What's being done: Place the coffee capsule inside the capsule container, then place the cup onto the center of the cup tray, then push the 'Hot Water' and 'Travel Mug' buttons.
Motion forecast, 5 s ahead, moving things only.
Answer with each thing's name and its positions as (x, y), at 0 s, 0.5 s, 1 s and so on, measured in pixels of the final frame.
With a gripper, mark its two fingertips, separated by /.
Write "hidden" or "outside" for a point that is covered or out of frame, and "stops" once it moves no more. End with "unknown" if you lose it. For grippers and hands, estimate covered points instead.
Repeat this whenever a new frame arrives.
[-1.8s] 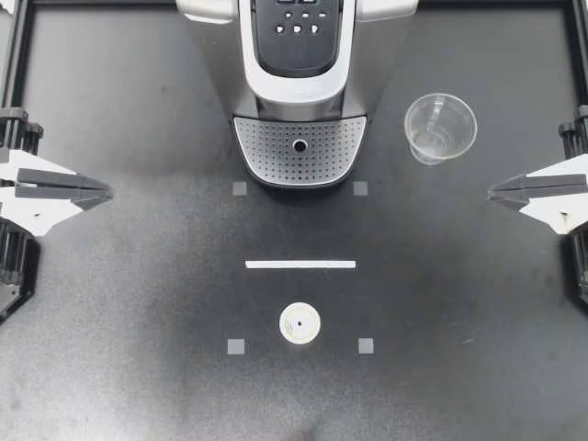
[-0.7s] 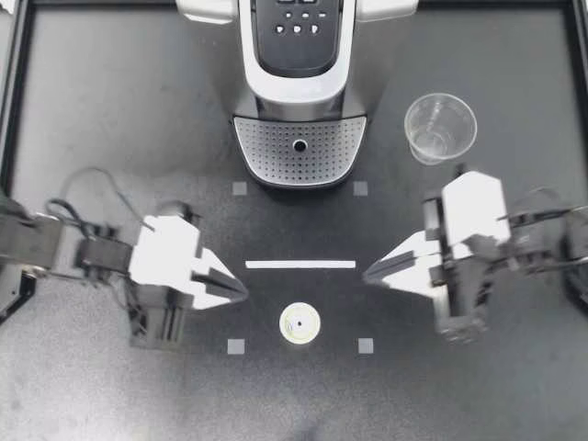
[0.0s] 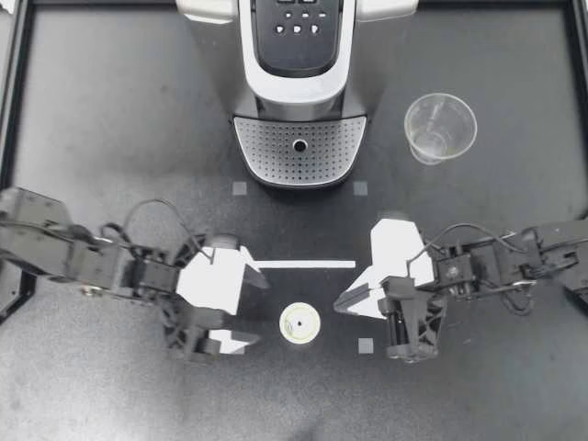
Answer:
white coffee capsule: (300, 323) (300, 323) (299, 324) (299, 324) (299, 324) (299, 325) (289, 322) (282, 318) stops
silver and black coffee machine lid: (297, 48) (297, 48) (297, 48) (297, 48) (297, 48) (297, 48) (297, 48) (297, 48) (297, 48) (297, 39) (297, 28)
robot's left gripper: (268, 282)/(256, 348) (286, 286)/(275, 352) (298, 290)/(288, 355) (306, 292)/(297, 357) (312, 299)/(302, 362) (314, 312)/(307, 353) (303, 310)/(297, 351) (295, 303)/(288, 346) stops
robot's right gripper: (340, 306)/(340, 304) (330, 312)/(330, 311) (325, 318)/(325, 316) (322, 320)/(322, 318) (320, 320)/(320, 319) (320, 320)/(320, 318) (323, 301)/(323, 299) (339, 142)/(339, 141) (326, 103)/(327, 101) (329, 73)/(329, 71) outside

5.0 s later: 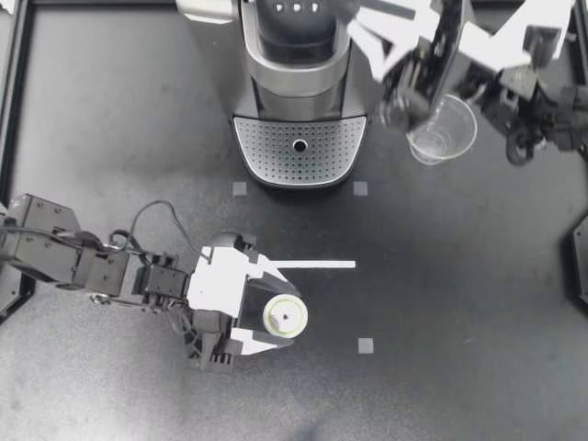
white coffee capsule: (285, 316) (291, 315) (289, 234) (289, 173) (291, 126) (293, 99) (297, 87) (297, 83) (297, 84) (297, 79) hidden
silver and black coffee machine lid: (297, 28) (297, 18) (297, 16) (297, 15) (297, 15) (297, 15) (297, 15) (297, 15) (297, 15) (297, 17) (297, 32)
robot's left gripper: (299, 301)/(292, 345) (304, 300)/(297, 345) (312, 246)/(297, 296) (306, 114)/(295, 162) (299, 83)/(298, 133) (304, 73)/(305, 125) (304, 63)/(306, 138) (297, 58)/(301, 139) (260, 159)/(260, 239) (257, 231)/(242, 305) (256, 232)/(241, 306)

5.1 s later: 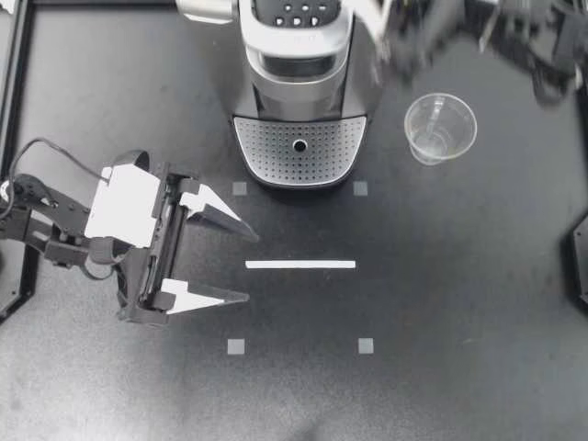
clear plastic cup: (439, 129) (439, 129) (439, 129) (439, 129) (439, 129) (439, 129) (438, 129) (438, 138) (399, 148) (333, 144) (309, 136)
silver and black coffee machine lid: (297, 36) (297, 48) stops
robot's left gripper: (255, 232)/(241, 305) (256, 232)/(242, 306) (258, 235)/(244, 307) (263, 242)/(250, 311) (270, 247)/(258, 314) (270, 247)/(258, 314) (270, 247)/(258, 314) (270, 247)/(258, 314) (267, 246)/(255, 314) (263, 247)/(250, 314) (256, 247)/(243, 314)
robot's right gripper: outside (327, 52)/(328, 50) (452, 84)/(453, 83) (506, 125)/(508, 125) (490, 131)/(511, 134) (469, 127)/(496, 132) (469, 128)/(484, 130) (480, 133)/(482, 134) (439, 141)/(441, 142) (372, 136)/(374, 136) (348, 125)/(350, 126)

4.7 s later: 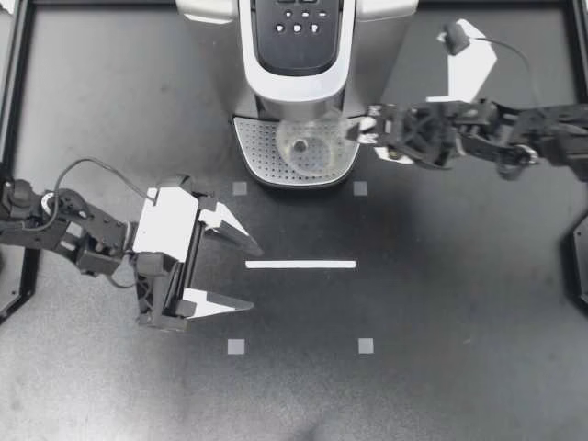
clear plastic cup: (312, 140) (307, 134) (301, 128) stops
robot's left gripper: (261, 247)/(249, 314) (253, 247)/(240, 314) (251, 247)/(238, 314) (250, 247)/(237, 314) (250, 246)/(236, 313) (245, 213)/(241, 283) (246, 180)/(248, 253) (243, 174)/(245, 249) (242, 178)/(242, 253) stops
robot's right gripper: (355, 131)/(357, 131) (344, 123)/(346, 124) (343, 119)/(345, 120) (333, 117)/(350, 123) (354, 128)/(379, 135) (392, 193)/(403, 162) (395, 194)/(396, 144) (386, 199)/(386, 146) (389, 218)/(387, 166) stops

